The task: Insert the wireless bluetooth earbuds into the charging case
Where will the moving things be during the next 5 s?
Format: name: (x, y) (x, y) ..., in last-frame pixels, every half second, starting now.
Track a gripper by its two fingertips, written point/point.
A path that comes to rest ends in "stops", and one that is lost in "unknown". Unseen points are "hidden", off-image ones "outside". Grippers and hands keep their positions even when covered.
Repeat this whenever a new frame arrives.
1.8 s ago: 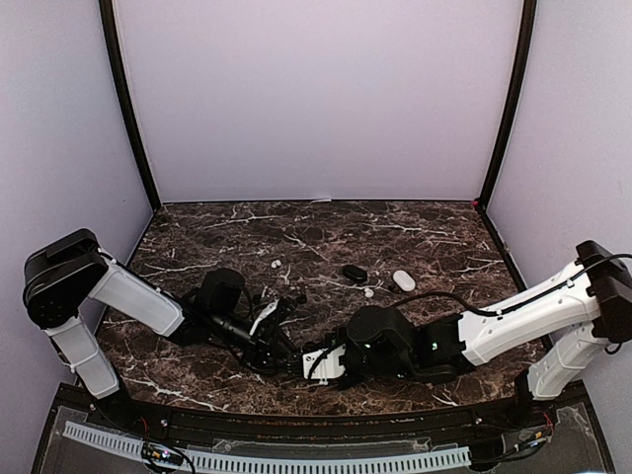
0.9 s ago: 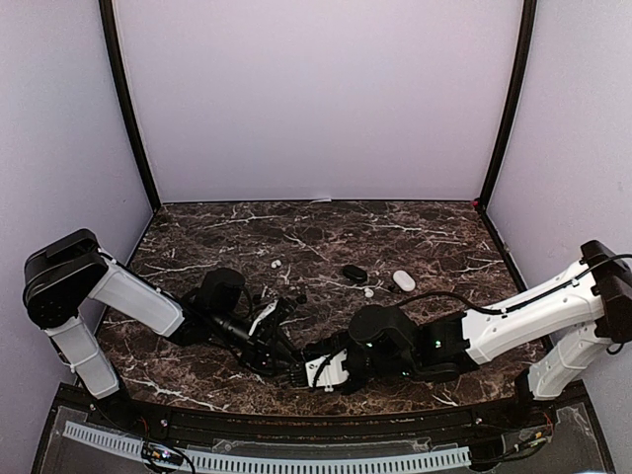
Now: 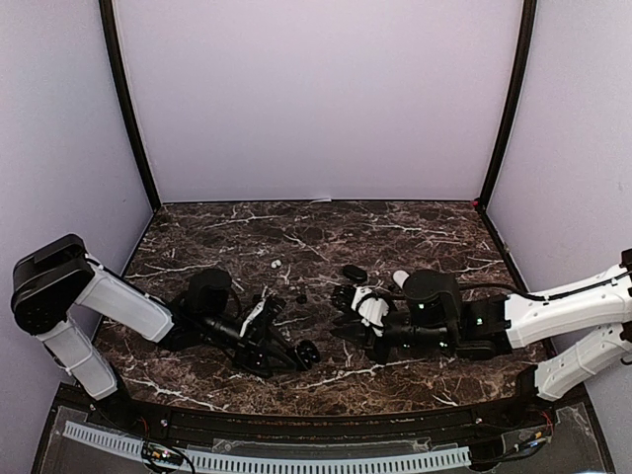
round black charging case: (308, 352) (294, 312) (282, 294) (273, 290) stops
robot's left gripper: (297, 358)/(294, 365) (284, 319)/(284, 326) (273, 303)/(274, 310) (268, 298)/(271, 304) (265, 302)/(267, 308) stops
robot's right gripper: (332, 330)/(334, 323) (378, 298)/(386, 293) (387, 289)/(397, 287) (380, 279)/(391, 279) (387, 275)/(398, 275) (387, 281)/(394, 281) (385, 283)/(392, 282) (385, 290)/(391, 290) (389, 290)/(396, 290) (399, 294)/(404, 294) (397, 300)/(397, 300)

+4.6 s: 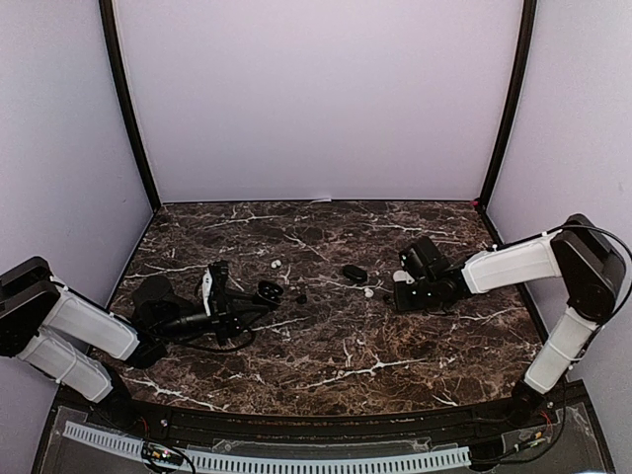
black earbud: (387, 297) (387, 298) (384, 302) (385, 297) (383, 296) (385, 304) (388, 313) (390, 320) stops
robot's right gripper: (400, 299)/(403, 299) (394, 301)/(394, 301) (379, 308)/(379, 308) (386, 289)/(391, 288) (377, 283)/(384, 282) (381, 293)/(385, 293) (387, 316)/(390, 316) (391, 314)/(400, 313) (400, 328)/(412, 321) (398, 329)/(413, 318) (394, 336)/(408, 325)

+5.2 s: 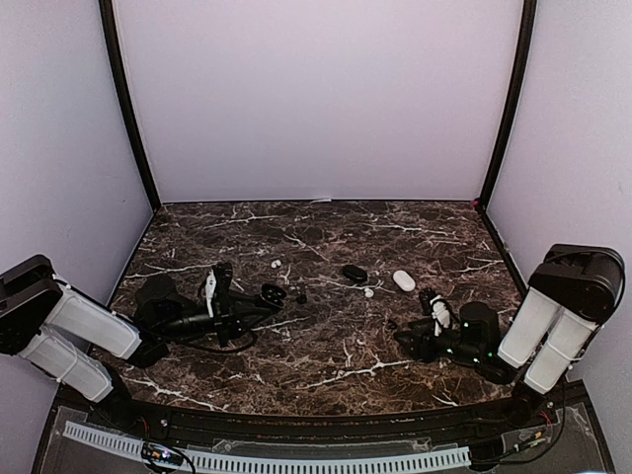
round black charging case: (273, 294) (274, 295) (274, 295) (274, 295) (279, 302) (292, 322) (299, 335) (301, 339) (302, 342) (302, 345) (302, 347)
black earbud: (392, 324) (392, 324) (392, 324) (391, 326) (387, 328) (368, 338) (348, 348) (330, 349) (317, 349) (312, 353) (311, 355)
robot's left gripper: (267, 304)/(269, 311) (267, 305)/(269, 312) (267, 305)/(269, 312) (267, 305)/(269, 312) (270, 307)/(271, 314) (286, 330)/(286, 338) (289, 341)/(289, 349) (292, 345)/(291, 354) (293, 345)/(293, 354) (293, 349)/(293, 358) (293, 351)/(293, 360)
robot's right gripper: (394, 335)/(408, 325) (387, 332)/(401, 322) (386, 326)/(395, 320) (389, 325)/(394, 322) (387, 325)/(391, 322) (366, 340)/(369, 335) (348, 352)/(350, 347) (323, 345)/(325, 342) (315, 352)/(318, 350) (312, 354)/(314, 352) (311, 358)/(314, 357)

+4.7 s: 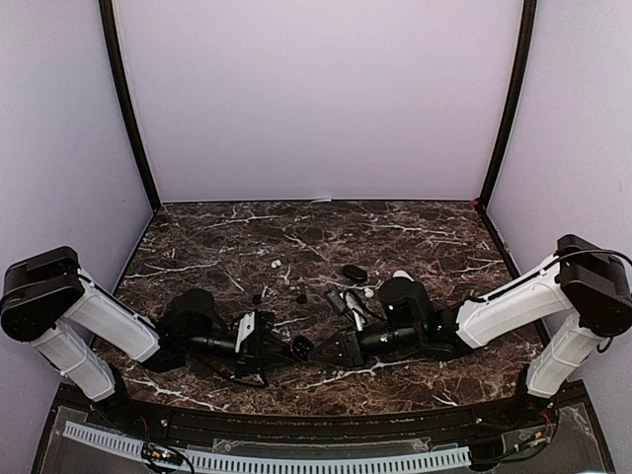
robot's right gripper: (311, 356)/(314, 355) (311, 359)/(314, 357) (311, 361)/(314, 359) (310, 366)/(313, 365) (306, 366)/(313, 364) (309, 361)/(316, 357) (313, 357)/(321, 354) (320, 357)/(329, 353) (328, 360)/(336, 355) (327, 366)/(331, 363) (323, 363)/(324, 362)

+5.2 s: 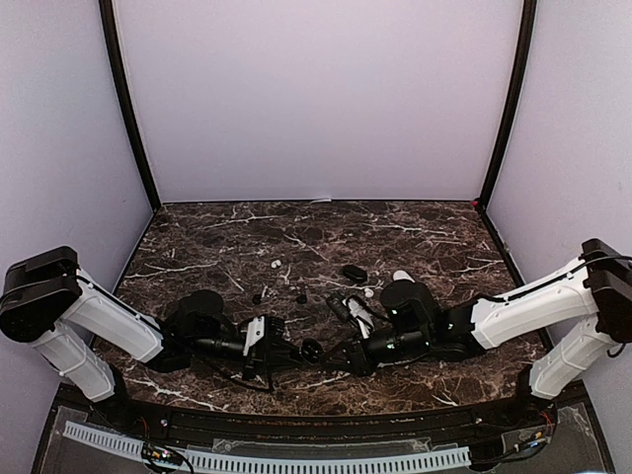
round black charging case: (311, 350) (311, 350) (311, 350) (312, 352) (301, 348) (246, 295) (209, 266) (213, 277) (215, 281) stops
robot's left gripper: (301, 353)/(300, 363) (300, 355)/(300, 365) (301, 354)/(301, 363) (302, 355)/(301, 364) (299, 346)/(299, 355) (254, 282)/(258, 284) (202, 274)/(206, 272) (213, 284)/(217, 281) (202, 291)/(216, 280) (182, 281)/(202, 270) (201, 274)/(222, 270)
robot's right gripper: (321, 363)/(322, 361) (317, 364)/(319, 363) (331, 342)/(332, 340) (305, 340)/(305, 340) (316, 340)/(316, 340) (373, 277)/(373, 277) (376, 270)/(376, 270) (372, 277)/(372, 277) (369, 279)/(369, 279) (362, 278)/(372, 273) (355, 267)/(381, 255)

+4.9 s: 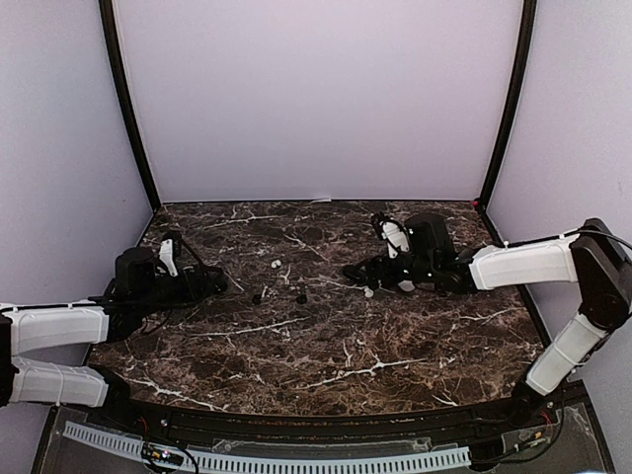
oblong black charging case: (354, 274) (354, 274) (353, 274) (352, 274) (352, 274) (349, 274) (334, 294) (337, 331) (341, 345) stops
robot's right gripper: (356, 269)/(381, 257) (346, 270)/(373, 256) (341, 278)/(367, 264) (342, 280)/(362, 268) (347, 279)/(357, 273) (344, 273)/(355, 267) (329, 310)/(339, 300) (334, 348)/(343, 336) (334, 352)/(348, 335) (335, 346)/(362, 319) (359, 328)/(385, 313)

